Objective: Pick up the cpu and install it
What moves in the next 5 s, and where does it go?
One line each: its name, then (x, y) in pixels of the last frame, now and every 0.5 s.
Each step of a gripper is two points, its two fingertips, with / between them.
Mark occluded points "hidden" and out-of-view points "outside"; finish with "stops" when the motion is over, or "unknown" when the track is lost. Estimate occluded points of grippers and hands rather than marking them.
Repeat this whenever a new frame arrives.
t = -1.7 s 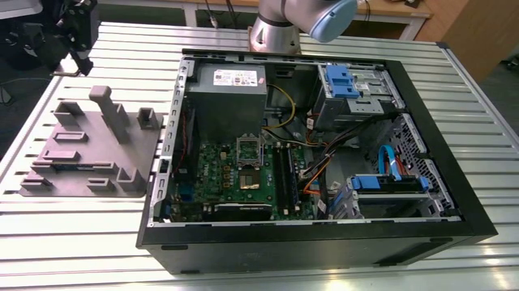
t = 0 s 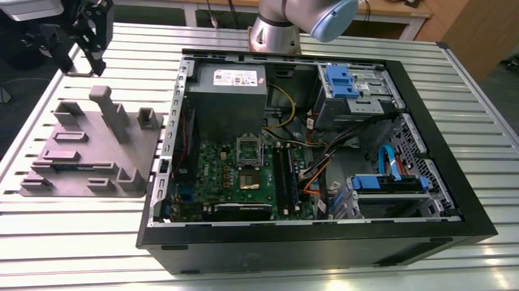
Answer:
silver CPU chip: (80, 69) (84, 69) (88, 69) (92, 69) (96, 69) (100, 69) (105, 70) (112, 70) (117, 70) (122, 70) (128, 70)
gripper: (102, 78)/(75, 77) (106, 78)/(79, 77) (109, 78)/(82, 78) (112, 78)/(85, 78) (115, 78)/(89, 78) (120, 78)/(93, 78) (126, 78)/(99, 78) (132, 79)/(106, 78) (137, 79)/(110, 78) (142, 79)/(115, 78) (147, 79)/(120, 78)

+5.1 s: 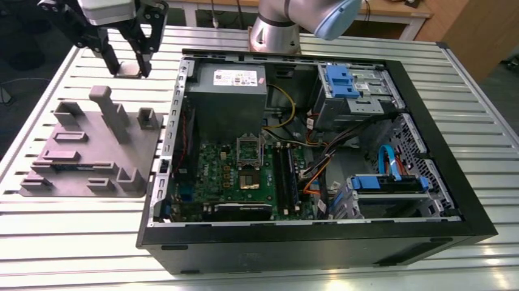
silver CPU chip: (129, 70) (134, 70) (139, 70) (144, 71) (148, 71) (152, 71) (152, 73) (151, 76) (155, 77) (163, 78) (172, 78)
gripper: (148, 79)/(121, 78) (153, 79)/(126, 78) (159, 79)/(132, 78) (165, 79)/(138, 78) (170, 79)/(144, 78) (170, 79)/(144, 78) (171, 79)/(144, 78) (170, 84)/(143, 83) (173, 85)/(146, 84) (181, 85)/(154, 85) (189, 85)/(163, 85)

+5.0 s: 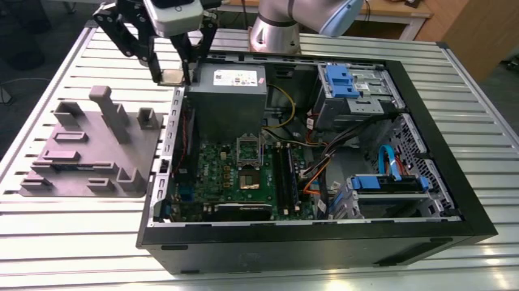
silver CPU chip: (172, 78) (182, 78) (192, 78) (203, 79) (215, 79) (226, 80) (237, 80) (244, 80) (249, 80) stops
gripper: (189, 85)/(163, 85) (199, 86)/(172, 85) (209, 86)/(182, 85) (219, 86)/(193, 85) (231, 86)/(205, 85) (241, 86)/(216, 85) (252, 86)/(226, 85) (260, 86)/(234, 85) (263, 86)/(238, 85) (263, 86)/(238, 85) (264, 91)/(238, 91)

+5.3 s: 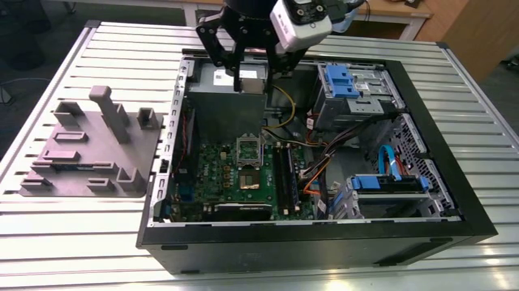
silver CPU chip: (252, 86) (259, 86) (261, 86) (261, 87) (261, 87) (263, 97) (268, 102) (269, 106) stops
gripper: (267, 92)/(241, 91) (275, 92)/(249, 91) (276, 92)/(250, 91) (276, 92)/(250, 91) (276, 92)/(250, 92) (277, 103)/(251, 102) (283, 108)/(258, 107) (284, 112)/(259, 112) stops

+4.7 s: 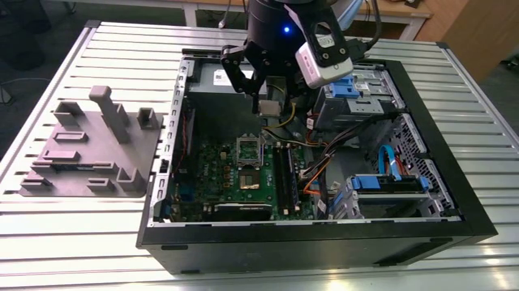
silver CPU chip: (269, 108) (269, 109) (269, 111) (268, 111) (268, 112) (268, 113) (268, 115) (268, 119) (266, 126) (264, 133) (263, 136)
gripper: (284, 113)/(259, 113) (284, 114)/(259, 114) (283, 115)/(259, 114) (283, 116)/(259, 115) (283, 116)/(259, 115) (283, 117)/(259, 117) (283, 119)/(259, 119) (281, 124)/(257, 124) (281, 130)/(257, 131) (279, 137)/(255, 137) (277, 140)/(253, 140)

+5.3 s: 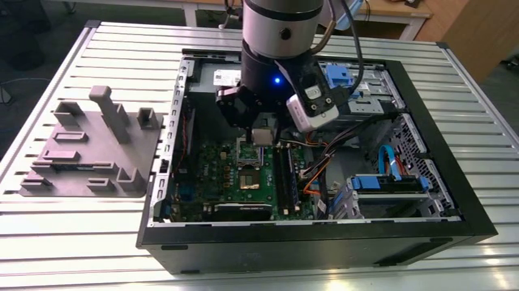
silver CPU chip: (262, 137) (262, 139) (261, 141) (261, 143) (260, 146) (259, 149) (256, 153) (255, 157) (255, 161) (254, 165) (254, 167)
gripper: (276, 141)/(253, 142) (276, 143)/(253, 144) (276, 145)/(253, 145) (275, 147)/(253, 148) (275, 150)/(253, 151) (273, 154)/(251, 154) (271, 157)/(249, 158) (269, 161)/(248, 161) (269, 165)/(248, 166) (269, 169)/(248, 169) (268, 171)/(248, 172)

